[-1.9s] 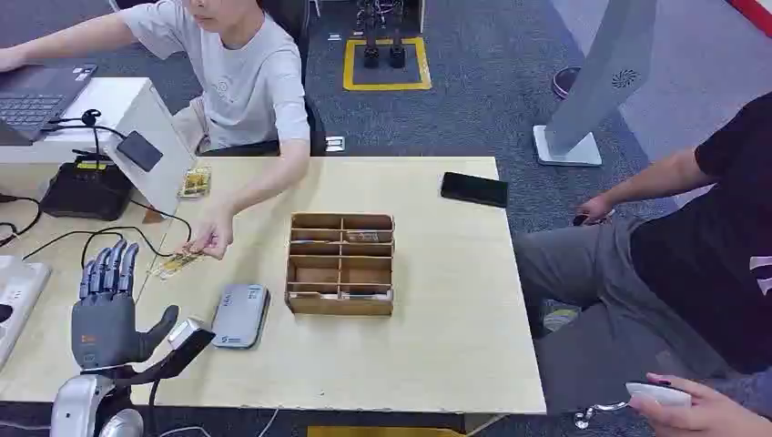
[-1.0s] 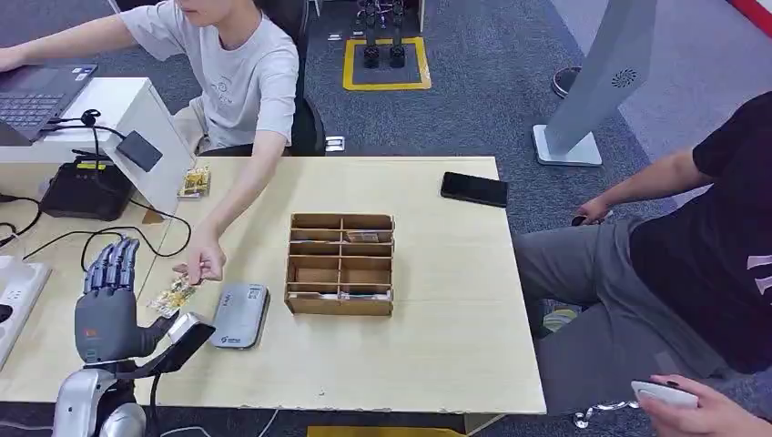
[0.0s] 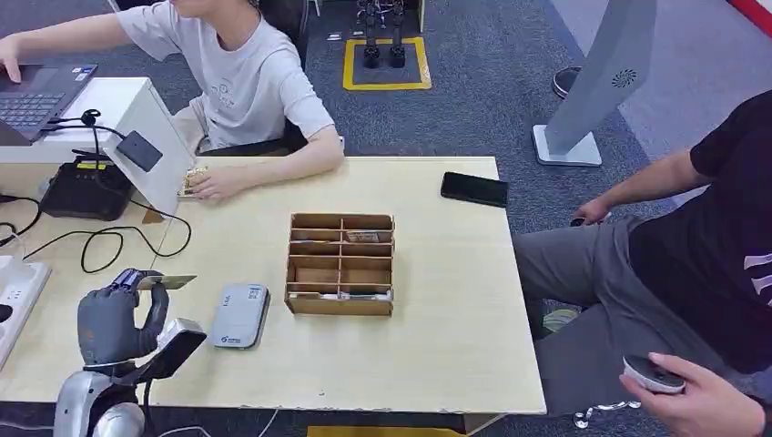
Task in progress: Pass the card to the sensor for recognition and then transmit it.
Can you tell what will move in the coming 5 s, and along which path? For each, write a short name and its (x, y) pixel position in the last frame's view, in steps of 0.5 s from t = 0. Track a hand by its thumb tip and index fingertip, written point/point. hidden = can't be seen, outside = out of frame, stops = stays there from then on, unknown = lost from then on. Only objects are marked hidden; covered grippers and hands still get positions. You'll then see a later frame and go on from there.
yellow printed card: (170, 281) (194, 290) (209, 300) (217, 309) (221, 310) (226, 310) (232, 310) (235, 303) (233, 273) (218, 240) (203, 206)
gray card reader: (240, 315) (240, 315) (240, 315) (240, 315) (240, 315) (241, 316) (243, 318) (249, 319) (262, 317) stops
white handheld controller: (654, 374) (630, 369) (614, 368) (601, 373) (590, 374) (582, 372) (579, 368) (597, 336) (597, 328) (587, 308) (577, 287)
robot hand: (159, 286)/(153, 274) (175, 296)/(169, 281) (191, 305)/(186, 291) (200, 313)/(196, 299) (204, 316)/(199, 303) (212, 317)/(205, 304) (225, 316)/(215, 303) (230, 310)/(219, 297) (227, 279)/(212, 273) (210, 245)/(200, 236) (193, 210)/(188, 199)
white-shirted person's right hand (image side): (189, 179)/(191, 190) (185, 165)/(182, 175) (185, 169)/(180, 181) (185, 170)/(181, 183) (186, 171)/(182, 183) (187, 171)/(182, 183) (187, 170)/(182, 183) (188, 170)/(183, 183) (191, 171)/(186, 187) (214, 175)/(207, 205) (236, 180)/(228, 222)
white-shirted person's left hand (image side): (17, 81)/(0, 72) (25, 78)/(0, 74) (19, 75)/(0, 70) (11, 75)/(0, 68) (6, 73)/(0, 67) (2, 70)/(0, 65) (0, 66)/(0, 60) outside outside outside outside
black-shirted person's right hand (image side): (649, 355)/(621, 378) (628, 352)/(601, 374) (611, 353)/(586, 374) (597, 357)/(575, 378) (586, 359)/(565, 378) (579, 357)/(558, 377) (575, 354)/(554, 374) (596, 325)/(567, 337) (599, 315)/(564, 328) (593, 295)/(555, 306) (586, 275)/(546, 284)

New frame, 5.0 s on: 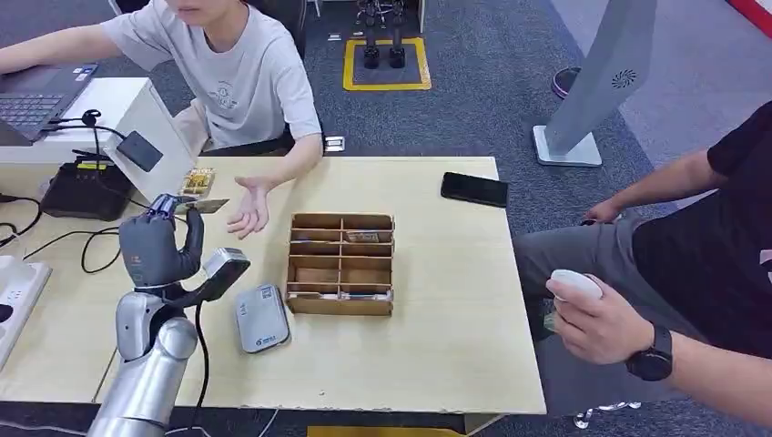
yellow printed card: (203, 206) (203, 202) (203, 198) (201, 190) (198, 184) stops
white handheld controller: (577, 287) (621, 283) (666, 279) (671, 272) (666, 268) (625, 272) (614, 280) (606, 287) (606, 282) (599, 279) (590, 285)
robot hand: (193, 210)/(188, 199) (208, 218)/(179, 183) (223, 226)/(170, 167) (262, 287)/(247, 226) (296, 337)/(312, 275) (309, 343)/(326, 278) (316, 337)/(329, 270) (311, 332)/(317, 264) (304, 326)/(303, 258) (307, 324)/(304, 256) (310, 319)/(307, 253)
white-shirted person's right hand (image side): (236, 180)/(228, 222) (226, 191)/(223, 215) (215, 203)/(217, 209) (210, 196)/(212, 203) (206, 191)/(206, 200) (202, 192)/(201, 203) (199, 186)/(196, 202) (198, 184)/(193, 200) (192, 180)/(188, 193) (190, 170)/(183, 184) (200, 175)/(192, 190)
white-shirted person's left hand (image side): outside outside outside outside outside (7, 79)/(0, 71) (3, 82)/(0, 70) (6, 80)/(0, 70) (4, 78)/(0, 68) (1, 73)/(0, 63) (0, 60)/(0, 56)
black-shirted person's right hand (image side): (586, 275)/(546, 284) (636, 276)/(590, 276) (685, 276)/(635, 269) (684, 270)/(641, 264) (675, 265)/(638, 261) (639, 269)/(600, 268) (630, 275)/(588, 277) (621, 281)/(580, 284) (620, 277)/(579, 279) (614, 274)/(573, 276) (604, 279)/(565, 283)

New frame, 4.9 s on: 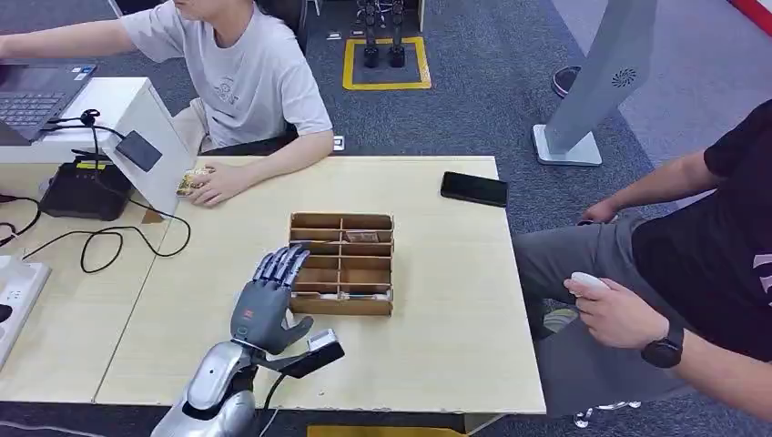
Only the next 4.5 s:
gray card reader: (262, 317) (246, 307) (230, 296) (217, 287) (218, 287) stops
brown printed card: (311, 295) (311, 295) (311, 295) (311, 295) (307, 295) (306, 271) (256, 226) (212, 197) (199, 194) (189, 185)
white handheld controller: (590, 285) (592, 285) (593, 285) (595, 286) (614, 270) (734, 215) (689, 243) (632, 280) (630, 291) hidden
robot hand: (310, 320)/(308, 252) (308, 318)/(306, 256) (307, 316)/(304, 260) (303, 308)/(303, 272) (300, 299)/(302, 285) (296, 273)/(298, 260) (249, 230)/(248, 216) (209, 203)/(207, 188) (180, 222)/(159, 196) (128, 263)/(59, 214)
white-shirted person's right hand (image side): (199, 169)/(191, 185) (204, 197)/(198, 211) (209, 224)/(205, 238) (213, 249)/(211, 262) (212, 254)/(207, 268) (214, 256)/(209, 272) (226, 223)/(215, 251) (228, 197)/(218, 223) (212, 189)/(208, 200) (193, 175)/(186, 188)
white-shirted person's left hand (image side): (0, 60)/(0, 56) (0, 61)/(0, 56) (1, 61)/(0, 56) (1, 62)/(0, 57) (0, 62)/(0, 57) (0, 61)/(0, 56) (1, 62)/(0, 57) (1, 63)/(0, 58) outside (176, 136)/(170, 135)
black-shirted person's right hand (image side): (604, 279)/(564, 282) (605, 279)/(568, 283) (606, 279)/(571, 283) (606, 280)/(574, 285) (627, 266)/(592, 269) (742, 212)/(711, 213) (708, 241)/(662, 242) (657, 275)/(602, 280) (650, 281)/(600, 290) outside

